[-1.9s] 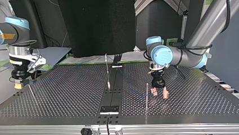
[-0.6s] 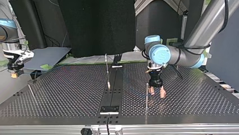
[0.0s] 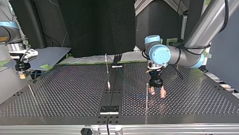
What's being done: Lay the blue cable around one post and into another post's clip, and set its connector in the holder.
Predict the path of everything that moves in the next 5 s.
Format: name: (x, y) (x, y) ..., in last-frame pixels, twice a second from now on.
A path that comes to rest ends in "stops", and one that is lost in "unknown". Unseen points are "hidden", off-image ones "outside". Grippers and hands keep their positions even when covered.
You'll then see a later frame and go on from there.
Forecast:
robot's right gripper: (26, 75) (31, 75) (36, 74) (29, 74) (27, 76) (31, 78) (30, 79) stops

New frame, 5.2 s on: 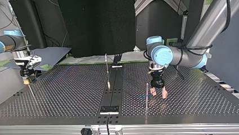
robot's left gripper: (158, 91) (159, 90) (163, 89) (157, 87) (159, 85) (156, 83) (156, 81) (155, 74) (164, 78) (172, 87) (168, 86)

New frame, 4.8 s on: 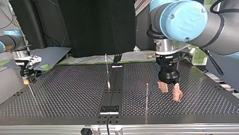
robot's left gripper: (169, 88) (168, 86) (168, 86) (169, 86) (170, 86) (164, 91) (162, 91) (162, 91) (162, 91) (150, 84) (139, 74)

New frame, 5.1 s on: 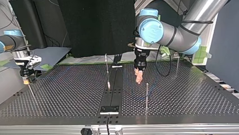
robot's left gripper: (138, 73) (140, 66) (141, 59) (142, 52) (144, 45) (143, 39) (142, 41) (142, 44) (145, 42) stops

